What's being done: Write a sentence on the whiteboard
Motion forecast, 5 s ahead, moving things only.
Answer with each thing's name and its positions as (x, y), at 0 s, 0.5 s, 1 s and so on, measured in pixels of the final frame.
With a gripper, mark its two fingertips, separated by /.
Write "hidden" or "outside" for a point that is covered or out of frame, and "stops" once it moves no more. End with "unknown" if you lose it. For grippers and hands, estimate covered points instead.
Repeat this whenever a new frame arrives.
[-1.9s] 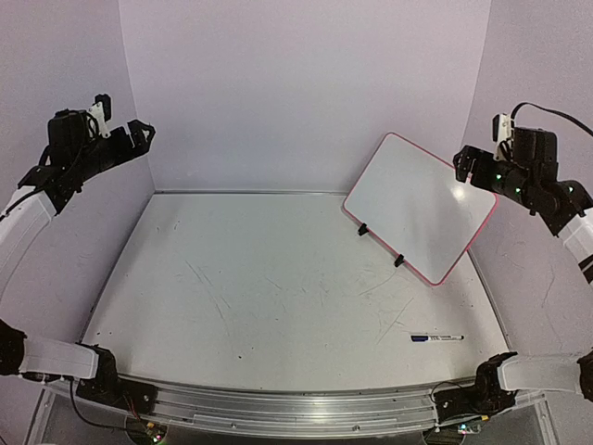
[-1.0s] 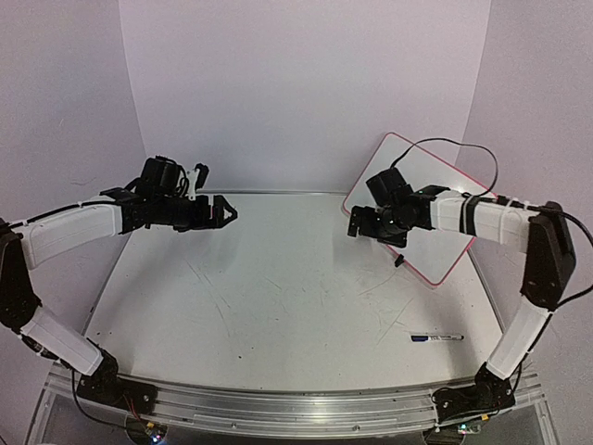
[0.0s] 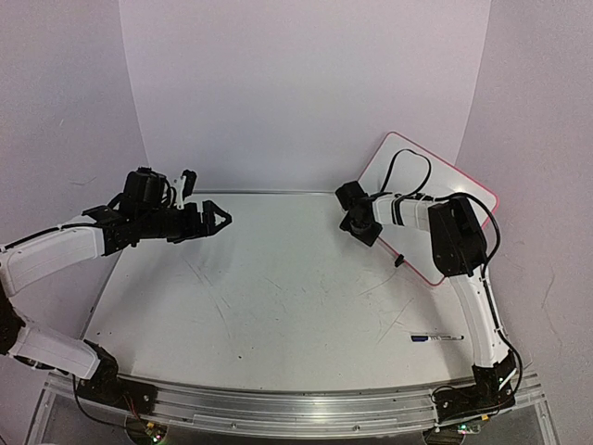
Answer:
red-framed whiteboard: (418, 207) (419, 207) (419, 207) (411, 205) (372, 206) (304, 219) (292, 228) stops
white marker pen: (438, 338) (438, 338) (438, 338) (438, 338) (438, 338) (438, 338) (438, 338) (438, 338) (438, 338) (428, 318) (413, 290)
blue marker cap: (420, 338) (420, 338) (420, 338) (420, 338) (420, 338) (420, 338) (420, 338) (420, 338) (420, 338) (413, 324) (404, 304)
left gripper: (231, 220)/(230, 217) (231, 220)/(230, 217) (231, 220)/(230, 217) (230, 219)/(229, 216) (226, 218)/(225, 216) (217, 220)/(216, 217) (206, 217)/(204, 214) (207, 209)/(206, 206) (211, 208)/(210, 205) (231, 222)/(230, 219) (257, 240)/(256, 237)
right gripper: (356, 227)/(368, 234) (357, 227)/(367, 233) (359, 228)/(365, 232) (353, 232)/(359, 236) (326, 253)/(332, 255) (280, 288)/(288, 288) (262, 315)/(275, 311) (365, 302)/(381, 300) (431, 330)/(438, 322) (432, 320)/(434, 312) (415, 292)/(416, 286)

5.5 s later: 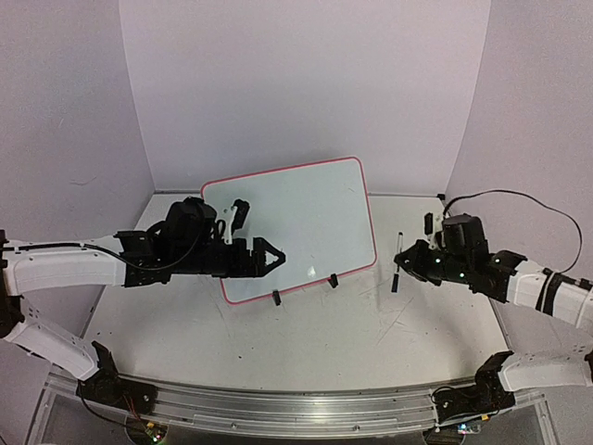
white marker pen: (397, 261) (331, 234) (305, 228) (300, 223) (285, 227) (288, 246) (288, 255) (301, 249) (324, 235) (320, 233) (313, 230)
blue marker cap: (395, 283) (333, 263) (307, 259) (300, 254) (278, 258) (274, 274) (273, 279) (268, 283) (263, 287) hidden hidden
left gripper: (284, 260)/(284, 256) (306, 263)/(305, 258) (309, 261)/(308, 255) (309, 256)/(308, 252) (286, 260)/(285, 257) (281, 279)/(279, 276) (279, 285)/(277, 281) (273, 288)/(271, 285) (240, 291)/(238, 288) (185, 289)/(182, 287) (172, 297)/(169, 296)
right gripper: (396, 261)/(397, 257) (328, 235)/(329, 231) (302, 229)/(303, 225) (297, 224)/(297, 220) (296, 244)/(297, 239) (286, 247)/(288, 243) (282, 256)/(283, 252) (298, 249)/(298, 245) (324, 231)/(324, 227) (318, 230)/(319, 226) (311, 226)/(312, 223)

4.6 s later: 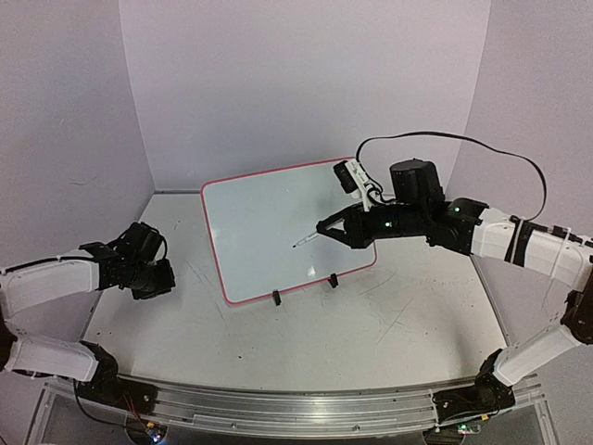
white marker pen: (319, 233) (311, 229) (303, 227) (277, 208) (241, 206) (236, 196) stops
left gripper: (170, 288)/(168, 286) (173, 300)/(169, 299) (174, 310)/(169, 310) (174, 265)/(167, 265) (200, 228)/(197, 223) (212, 233)/(208, 228) (218, 239)/(216, 236) stops
right gripper: (317, 230)/(318, 225) (309, 226)/(310, 222) (302, 224)/(303, 220) (274, 206)/(275, 202) (236, 205)/(237, 201) (232, 194)/(233, 190) (229, 195)/(230, 191) stops

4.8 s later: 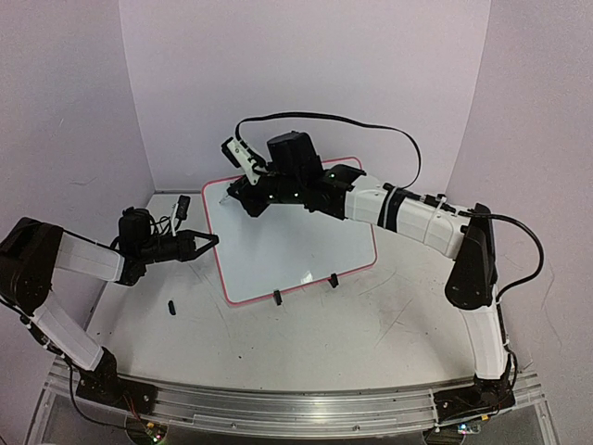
white marker pen: (233, 193) (232, 195) (232, 197) (232, 197) (232, 197) (232, 197) (232, 200) (232, 204) (236, 203) (243, 191) (250, 181)
right gripper: (227, 192)/(228, 188) (226, 195)/(227, 191) (226, 196)/(227, 193) (227, 196)/(228, 192) (228, 196)/(228, 192) (228, 196)/(228, 192) (227, 199)/(228, 195) (227, 203)/(228, 199) (231, 201)/(232, 197) (238, 190)/(239, 186) (245, 179)/(246, 175)

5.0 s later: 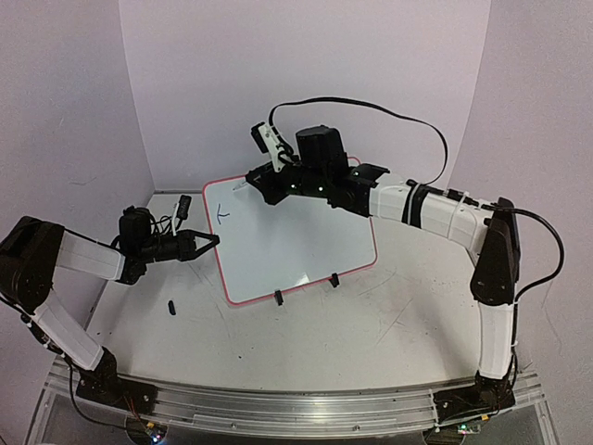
white marker pen: (250, 181) (244, 187) (244, 189) (242, 196) (241, 209) (244, 198) (249, 197) (252, 199) (251, 199) (250, 201) (249, 208)
right gripper: (246, 179)/(246, 175) (241, 186)/(241, 182) (240, 188)/(241, 184) (238, 194)/(239, 190) (236, 208)/(237, 204) (240, 195)/(241, 191) (245, 194)/(246, 190) (249, 197)/(250, 193) (248, 197)/(249, 193) (246, 198)/(247, 194) (245, 205)/(246, 201)

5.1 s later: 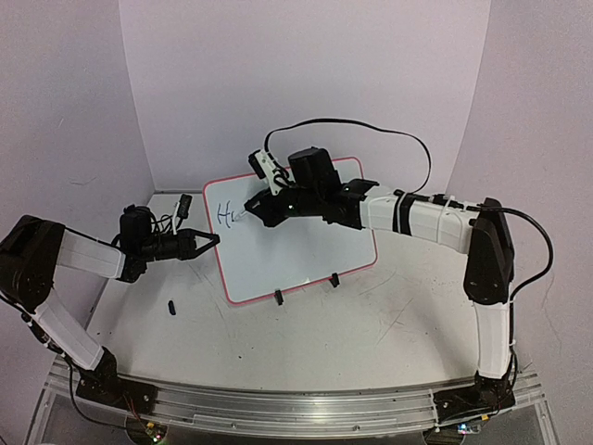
white marker pen: (248, 210) (256, 210) (259, 197) (254, 197) (253, 199) (265, 192) (264, 190) (262, 201) (260, 217) (260, 199) (260, 191)
right gripper: (245, 207)/(246, 203) (252, 208)/(253, 204) (255, 195)/(256, 192) (249, 195)/(250, 191) (249, 197)/(250, 194) (261, 190)/(262, 187) (260, 187)/(261, 183) (258, 199)/(259, 195) (257, 214)/(257, 210) (256, 197)/(257, 193) (257, 190)/(258, 186)

